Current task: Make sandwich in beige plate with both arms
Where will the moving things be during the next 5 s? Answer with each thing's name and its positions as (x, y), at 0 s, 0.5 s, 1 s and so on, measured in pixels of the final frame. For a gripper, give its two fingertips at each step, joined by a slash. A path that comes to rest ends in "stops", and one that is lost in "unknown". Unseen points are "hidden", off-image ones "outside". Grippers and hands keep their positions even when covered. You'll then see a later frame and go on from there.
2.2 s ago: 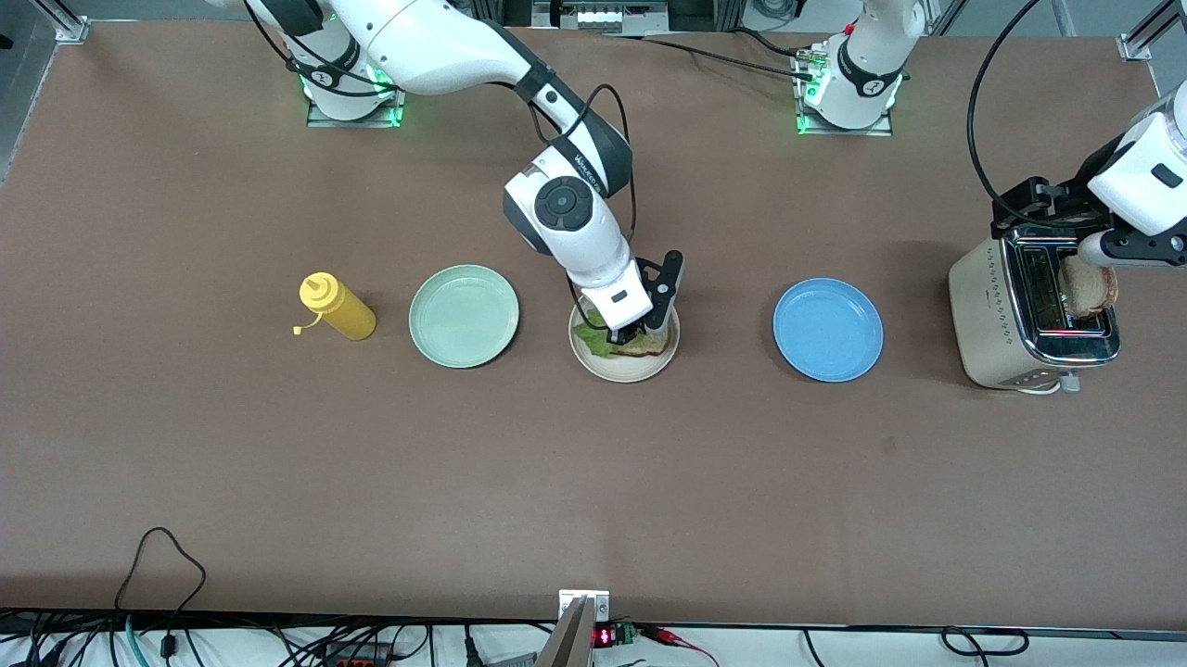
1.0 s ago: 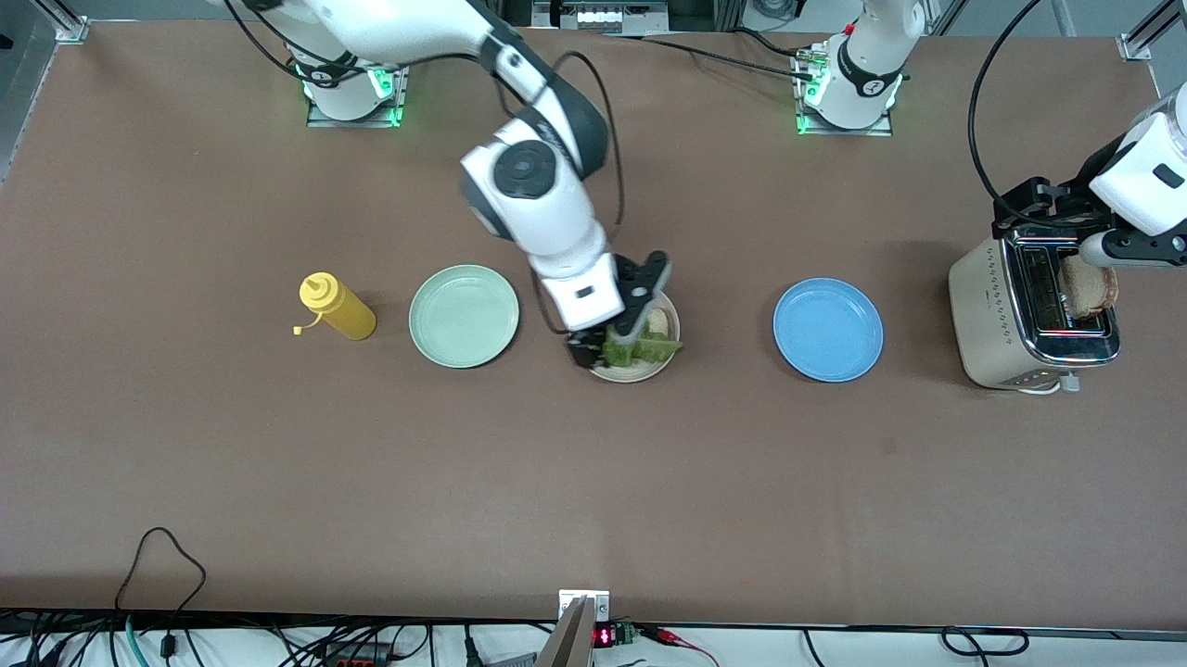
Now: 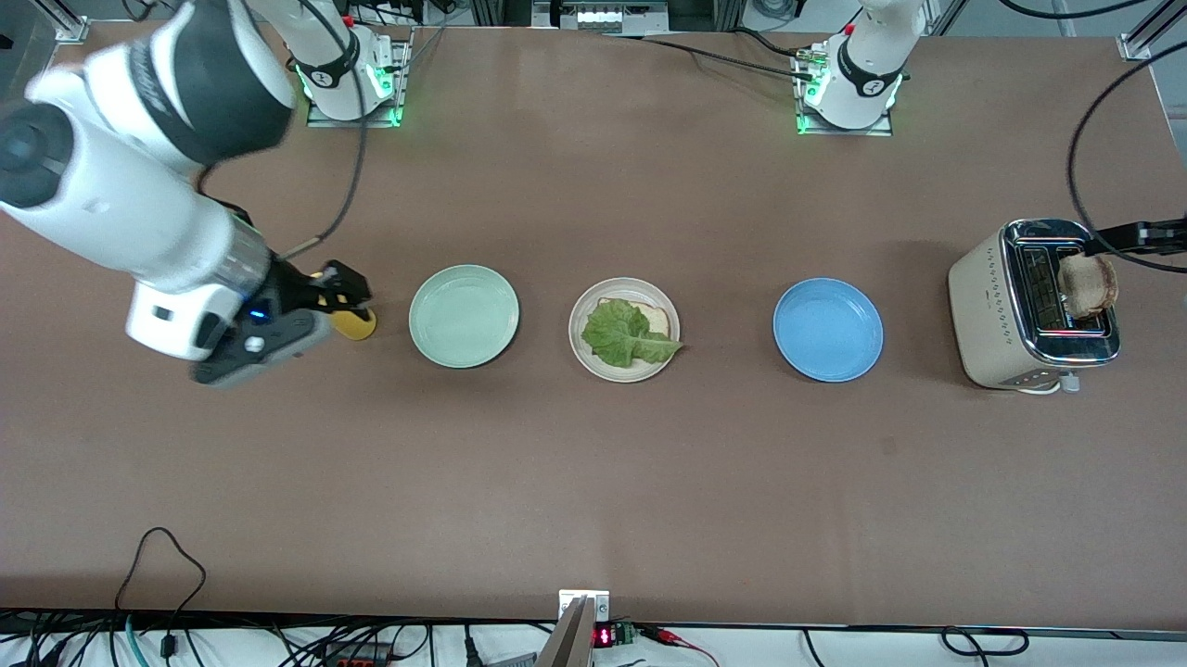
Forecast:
slice of bread: (1089, 283) (1089, 283) (1089, 283) (1089, 283) (1090, 282) (1047, 279) (942, 279) (836, 278) (734, 285) (645, 302) (636, 308)
robot's left gripper: (1082, 249)/(1151, 247) (1116, 262)/(1182, 266) (1092, 274)/(1152, 284) (1087, 277)/(1115, 282) (1094, 280)/(1102, 281) (1130, 250)/(1138, 252) (1100, 237)/(1107, 238) (912, 252)/(918, 254) (737, 271)/(742, 272) (669, 295)/(673, 297) (649, 303)/(651, 305)
robot's right gripper: (303, 351)/(367, 319) (157, 291)/(236, 283) (80, 258)/(161, 264) (72, 236)/(153, 247) (93, 222)/(172, 232) (99, 221)/(175, 232) (100, 217)/(176, 228) (99, 218)/(173, 221) (88, 220)/(165, 224) stops

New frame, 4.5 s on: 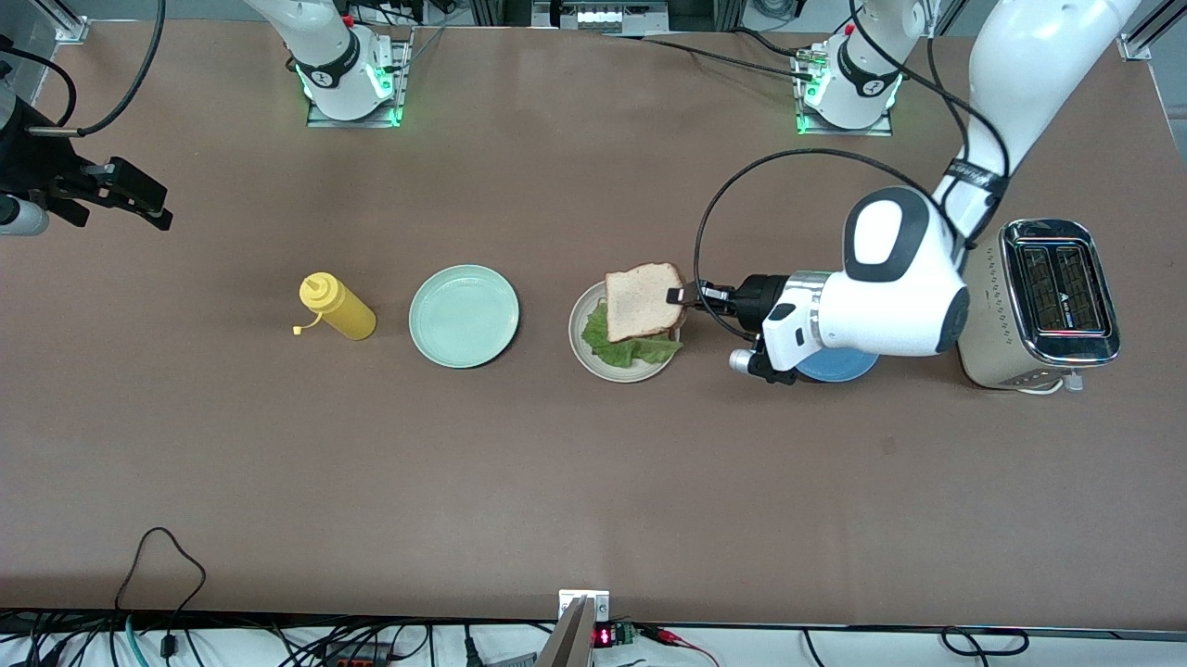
slice of bread: (645, 302) (636, 308) (629, 315) (631, 321) stops
robot's left gripper: (669, 295)/(672, 297) (649, 303)/(651, 305) (653, 310)/(655, 313) (655, 315)/(657, 318) (664, 321)/(676, 339) (714, 321)/(730, 353) (770, 305)/(788, 342) (815, 297)/(844, 330) (883, 292)/(925, 325) (922, 257)/(982, 284) (975, 236)/(1050, 252)

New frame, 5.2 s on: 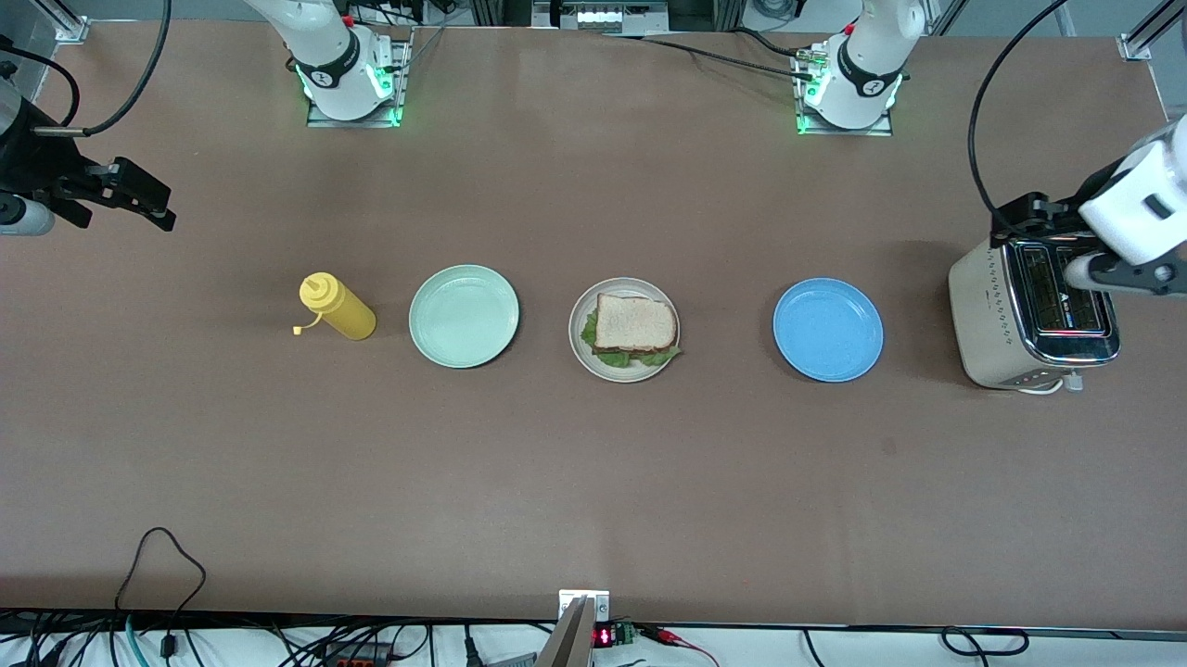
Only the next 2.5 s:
robot's left gripper: (995, 240)/(1072, 248) (1009, 225)/(1085, 228) (993, 206)/(1068, 211) stops

